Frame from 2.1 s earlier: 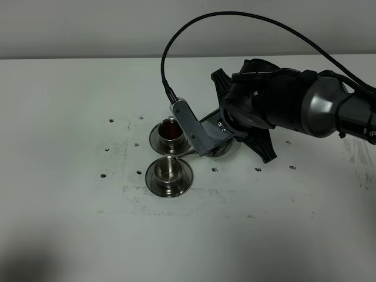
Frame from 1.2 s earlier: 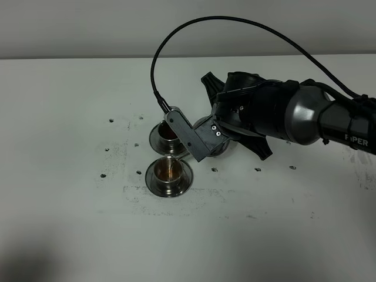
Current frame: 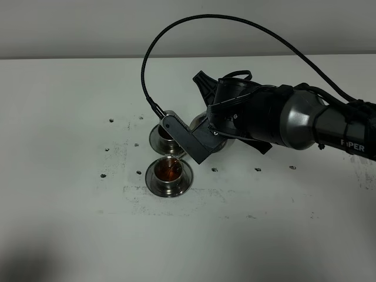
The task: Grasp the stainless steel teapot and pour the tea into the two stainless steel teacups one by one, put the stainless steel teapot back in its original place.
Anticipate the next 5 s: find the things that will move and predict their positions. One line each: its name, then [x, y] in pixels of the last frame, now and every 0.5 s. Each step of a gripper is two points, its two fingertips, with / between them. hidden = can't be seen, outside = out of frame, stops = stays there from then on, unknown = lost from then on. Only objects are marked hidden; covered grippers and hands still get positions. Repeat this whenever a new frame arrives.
stainless steel teapot: [211, 132] [211, 129] [209, 127] [208, 126] [206, 126] [209, 129] [212, 132] [215, 138] [216, 156] [216, 163] [263, 93]
black robot gripper: [231, 118]/[226, 112] [231, 115]/[226, 109] [229, 111]/[223, 105] [228, 109]/[223, 103] [226, 111]/[221, 105] [232, 119]/[229, 112] [238, 126]/[236, 119] [242, 138]/[242, 131] [241, 167]/[244, 160] [238, 177]/[242, 171] [280, 112]/[286, 108]

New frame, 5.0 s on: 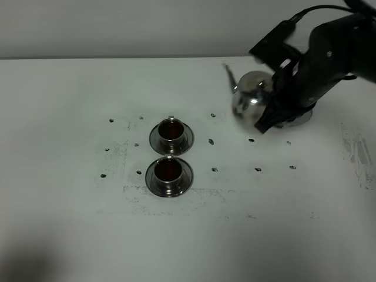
stainless steel teapot: [254, 99] [286, 86] [292, 91] [295, 94] stops
black robot gripper: [273, 116]/[278, 112] [298, 106]/[305, 103] [301, 110]/[308, 107] [302, 112]/[309, 110] [301, 113]/[308, 111] [298, 112]/[309, 110] [297, 101]/[312, 100] [319, 76]/[334, 75] [358, 77]/[373, 82] outside outside

